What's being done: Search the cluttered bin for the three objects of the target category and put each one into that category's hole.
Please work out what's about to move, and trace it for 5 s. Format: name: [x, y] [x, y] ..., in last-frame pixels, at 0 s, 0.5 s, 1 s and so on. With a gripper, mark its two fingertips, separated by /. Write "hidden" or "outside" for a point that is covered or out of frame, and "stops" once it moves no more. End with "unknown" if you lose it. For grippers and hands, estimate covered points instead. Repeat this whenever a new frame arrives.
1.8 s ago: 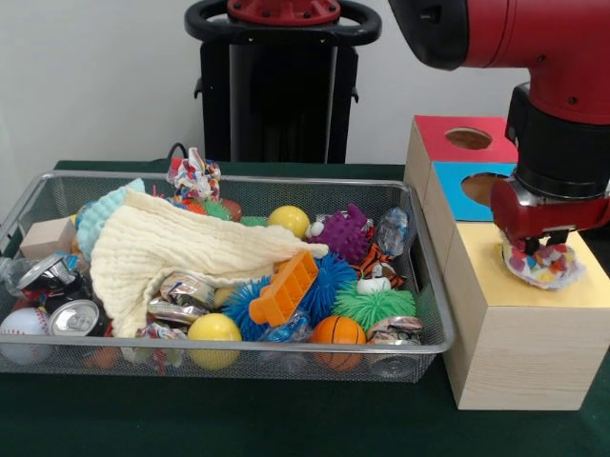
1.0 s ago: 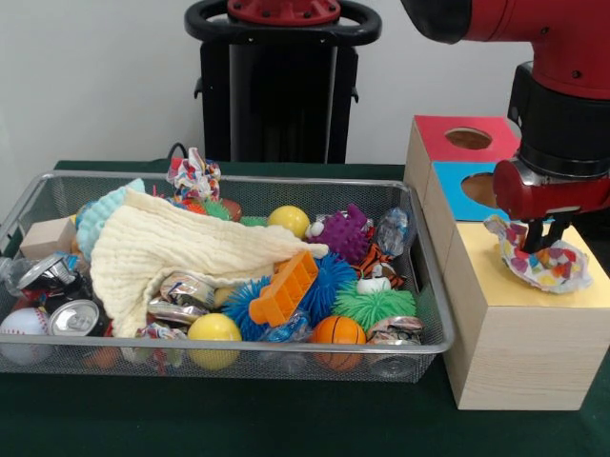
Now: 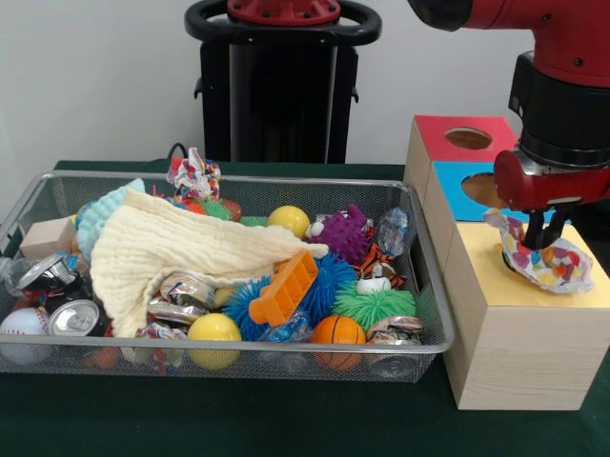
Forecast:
crumpled polka-dot paper: [540, 254] [540, 250] [540, 249] [535, 247] [533, 247] stops
robot gripper: [528, 247]/[539, 248] [528, 242]/[539, 243] [528, 241]/[539, 242] [522, 239]/[533, 240] [519, 240]/[530, 241] [518, 239]/[529, 240] [519, 235]/[531, 236] [520, 231]/[532, 233] [519, 230]/[532, 232] [518, 231]/[535, 233] [509, 230]/[559, 234]

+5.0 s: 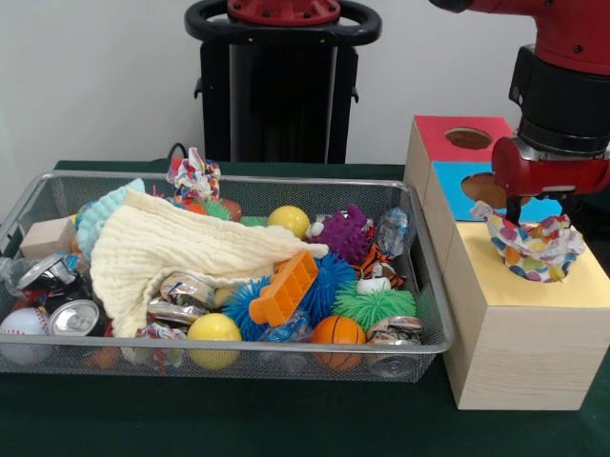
robot gripper: [509, 230]/[559, 234] [510, 227]/[559, 231] [516, 211]/[565, 214] [528, 183]/[577, 186] [542, 172]/[575, 174] [554, 169]/[567, 171] [551, 172]/[565, 174] [528, 192]/[543, 194] [503, 216]/[518, 218] [506, 223]/[520, 225] [520, 224]/[534, 226]

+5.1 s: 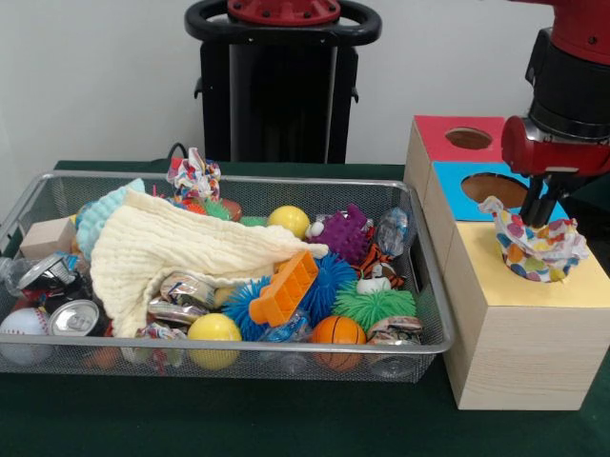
crumpled polka-dot paper: [536, 243] [536, 243] [536, 243] [534, 244] [531, 245] [530, 248] [534, 255] [536, 268] [533, 262] [535, 254] [534, 252]
robot gripper: [522, 225]/[537, 227] [534, 229]/[549, 231] [550, 236]/[564, 238] [544, 246]/[559, 248] [537, 252]/[552, 254] [532, 260]/[546, 262] [524, 278]/[538, 280] [517, 298]/[531, 300] [519, 283]/[534, 285] [529, 255]/[544, 257] [536, 248]/[553, 249]

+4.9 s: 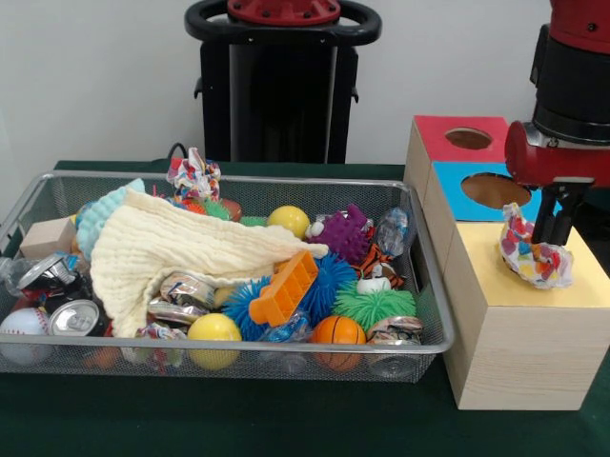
crumpled polka-dot paper: [535, 251] [532, 254] [534, 253] [536, 253] [534, 259] [534, 262] stops
robot gripper: [538, 248]/[554, 249] [525, 248]/[542, 248] [525, 245]/[542, 247] [525, 252]/[542, 253] [518, 265]/[535, 267] [516, 275]/[533, 277] stops

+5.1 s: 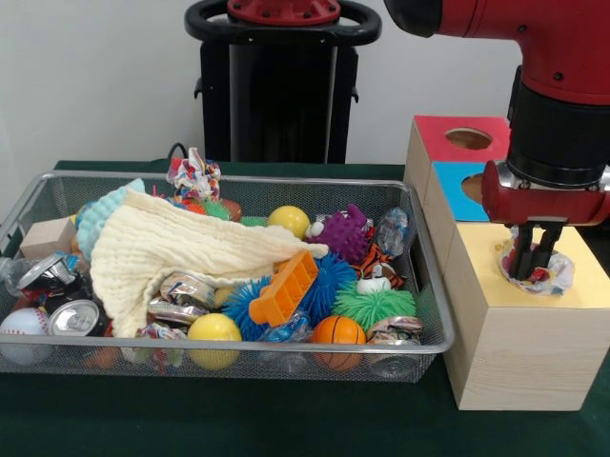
robot gripper: [517, 278]/[534, 280] [517, 278]/[534, 280] [516, 278]/[534, 280] [516, 279]/[534, 280] [516, 279]/[534, 280] [516, 278]/[534, 279] [514, 276]/[531, 277] [508, 282]/[523, 284] [507, 294]/[523, 296] [508, 279]/[524, 281] [517, 252]/[534, 253]

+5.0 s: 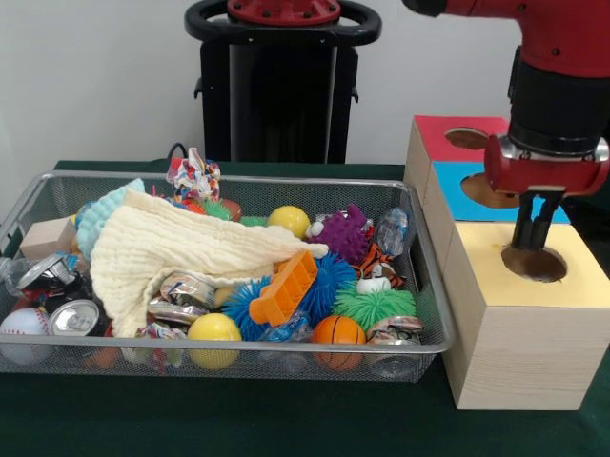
robot gripper: [518, 248]/[536, 249] [519, 224]/[537, 226] [461, 212]/[479, 214] [427, 186]/[446, 188] [413, 153]/[487, 155] [379, 148]/[456, 149] [304, 150]/[374, 152] [234, 160]/[295, 165] [203, 180]/[258, 185] [203, 192]/[256, 197] [213, 191]/[265, 195]

